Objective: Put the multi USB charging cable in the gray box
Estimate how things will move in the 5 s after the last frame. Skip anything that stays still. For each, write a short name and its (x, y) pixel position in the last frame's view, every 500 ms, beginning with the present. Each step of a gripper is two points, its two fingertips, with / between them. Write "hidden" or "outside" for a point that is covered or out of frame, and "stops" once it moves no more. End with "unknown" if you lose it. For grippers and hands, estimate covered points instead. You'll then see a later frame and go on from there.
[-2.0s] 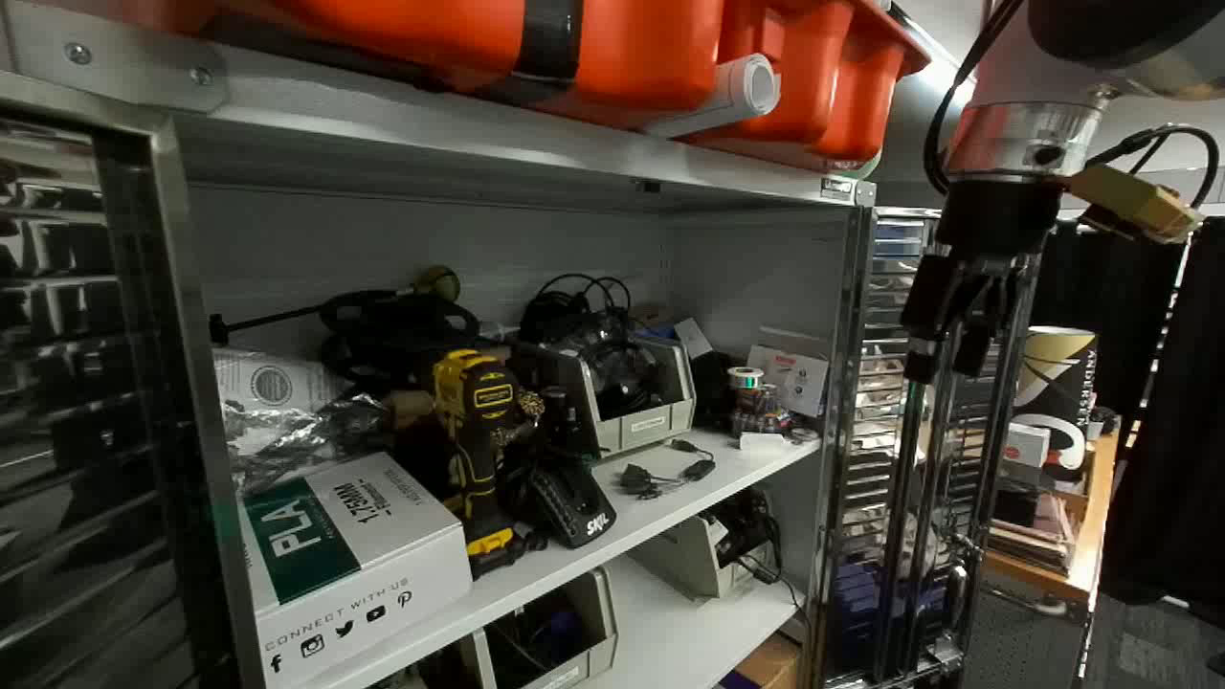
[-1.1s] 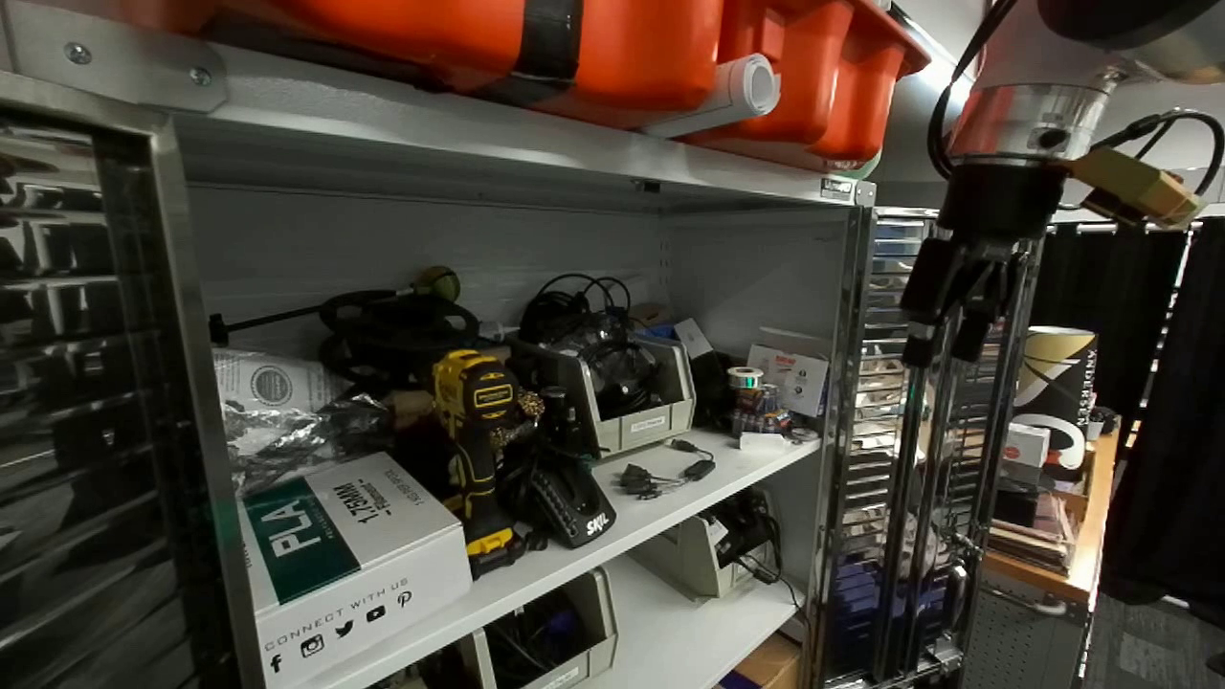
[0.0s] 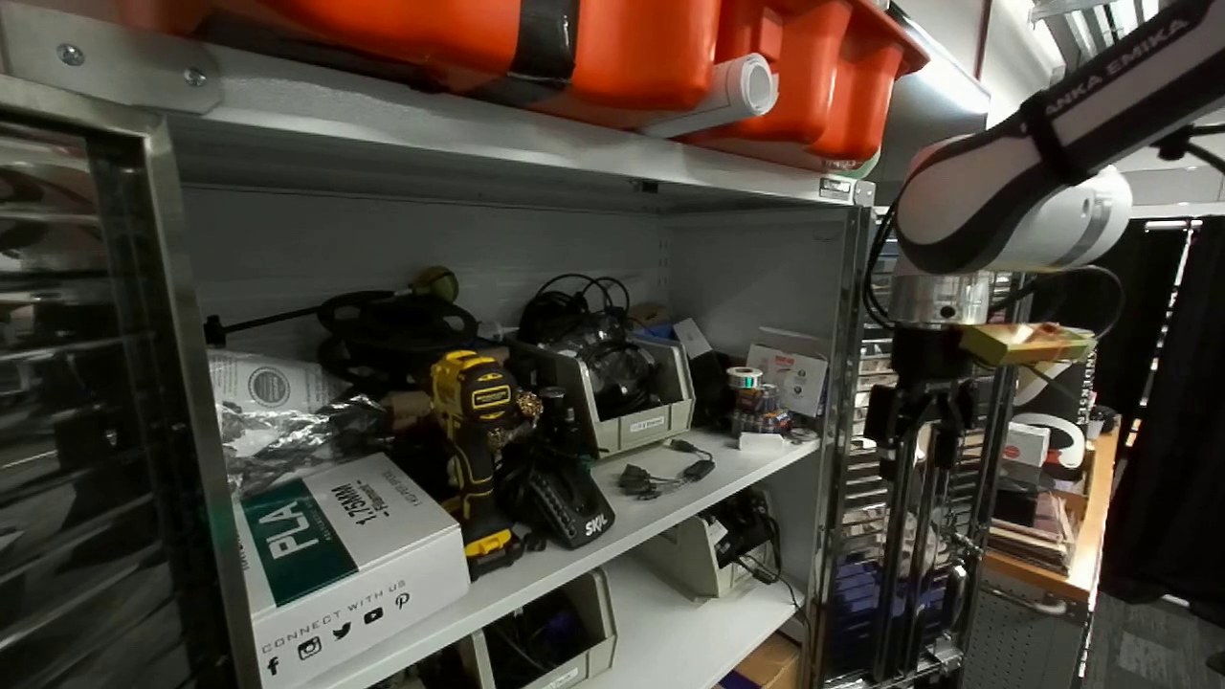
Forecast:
gripper: (943, 467)/(893, 480) (874, 469)/(824, 484) (810, 455)/(757, 463) (767, 451)/(712, 452) (735, 455)/(681, 452) (719, 462)/(665, 457) (722, 471)/(668, 467) (726, 472)/(673, 468) (718, 476)/(690, 475) (720, 476)/(697, 476) (743, 477)/(719, 477)

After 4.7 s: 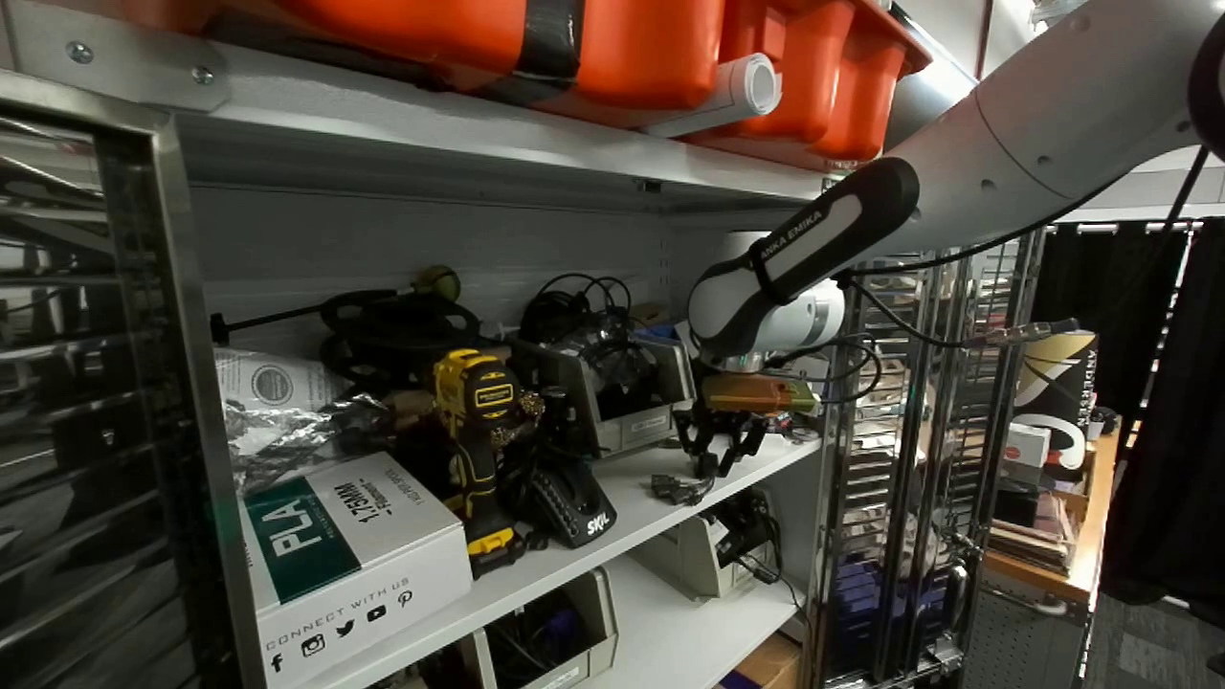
multi USB charging cable: (685, 482) (683, 454) (680, 426) (676, 398) (661, 369) (646, 364) (628, 365) (617, 370) stops
gripper: (724, 476)/(700, 476) (754, 477)/(730, 478) (747, 435)/(725, 436) (706, 366)/(684, 365) (697, 332)/(677, 329) (683, 342)/(663, 339) (648, 338)/(629, 336) (638, 342)/(599, 340) (676, 350)/(628, 349) (731, 392)/(678, 392) (843, 481)/(784, 484)

